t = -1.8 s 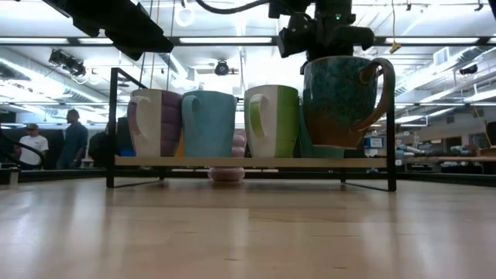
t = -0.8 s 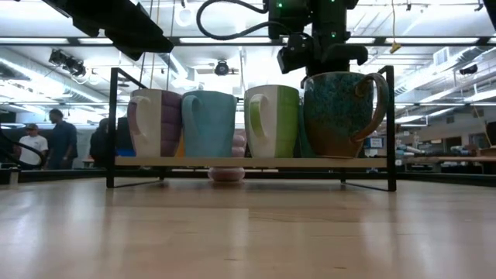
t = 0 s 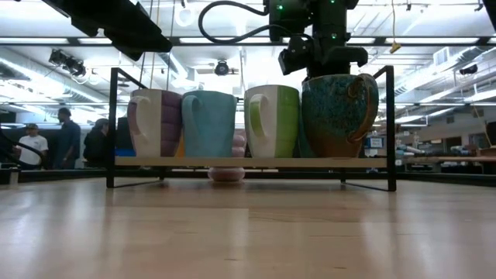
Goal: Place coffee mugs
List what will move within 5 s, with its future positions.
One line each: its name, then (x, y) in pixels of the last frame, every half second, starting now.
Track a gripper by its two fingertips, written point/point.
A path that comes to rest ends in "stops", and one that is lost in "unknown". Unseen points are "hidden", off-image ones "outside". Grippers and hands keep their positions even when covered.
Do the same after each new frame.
robot's right gripper: (327, 123)/(325, 123) (327, 123)/(325, 123) (328, 122)/(323, 123) (321, 104)/(317, 105) (320, 94)/(316, 96) (321, 91)/(317, 93) (313, 48)/(308, 53) (347, 57)/(338, 64) (375, 91)/(364, 95) (370, 98)/(363, 100) (376, 99)/(369, 101)

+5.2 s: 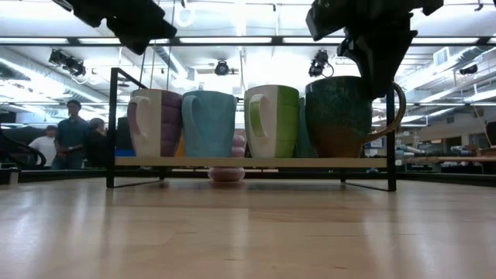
robot's left gripper: (175, 34)/(164, 19) (187, 29)/(180, 16) (209, 42)/(208, 32) (215, 78)/(218, 71) (230, 106)/(234, 102) (224, 126)/(229, 123) (221, 127)/(225, 126) (226, 129)/(228, 128) (221, 145)/(223, 144) stops
robot's right gripper: (379, 100)/(373, 101) (362, 72)/(356, 75) (319, 29)/(316, 34) (314, 41)/(311, 43) (310, 43)/(306, 45) (305, 49)/(301, 52) (313, 44)/(306, 48) (317, 52)/(311, 57) (320, 51)/(313, 57) (314, 53)/(307, 58) (278, 43)/(274, 48)

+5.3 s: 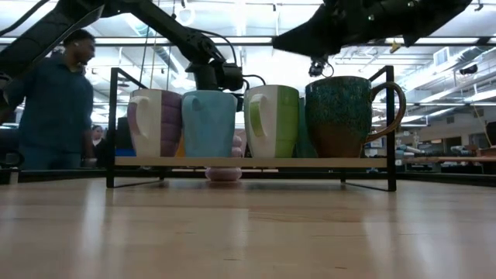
pink ribbed mug: (225, 156) (225, 156) (225, 156) (224, 155) (224, 153) (228, 133) (227, 120) (227, 119) (229, 118) (231, 116) (233, 120)
robot's left gripper: (220, 146)/(222, 146) (220, 146)/(222, 146) (221, 146)/(223, 146) (223, 145)/(223, 146) (224, 144)/(224, 144) (232, 120)/(232, 120) (232, 112)/(232, 112) (231, 111)/(231, 111) (234, 110)/(234, 110) stops
robot's right gripper: (274, 42)/(272, 46) (305, 31)/(303, 34) (325, 49)/(323, 51) (331, 53)/(329, 54) (330, 55)/(329, 56) stops

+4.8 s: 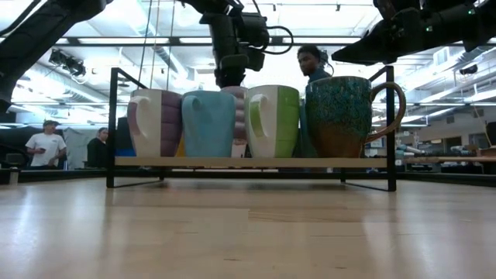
pink ribbed mug: (233, 115) (232, 128) stops
robot's left gripper: (237, 108)/(237, 108) (234, 119)/(234, 119) (236, 119)/(236, 119) (236, 120)/(236, 120) (235, 120)/(235, 120) (236, 120)/(236, 120) (237, 120)/(238, 120) (235, 120)/(236, 120) (234, 120)/(235, 120) (232, 120)/(234, 119) (234, 107)/(236, 105)

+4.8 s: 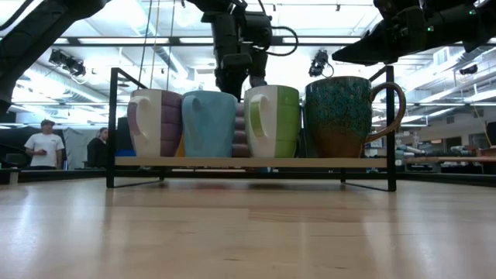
robot's left gripper: (235, 112)/(237, 111) (239, 88)/(240, 87) (255, 52)/(256, 49) (230, 33)/(231, 29) (187, 33)/(187, 28) (150, 40)/(148, 35) (130, 39)/(127, 33) (132, 39)/(129, 33) stops
robot's right gripper: (334, 56)/(331, 57) (333, 55)/(331, 57) (336, 45)/(333, 48) (357, 28)/(355, 31) (377, 15)/(375, 21) (387, 22)/(385, 28) (382, 42)/(382, 48) (388, 28)/(387, 36) stops

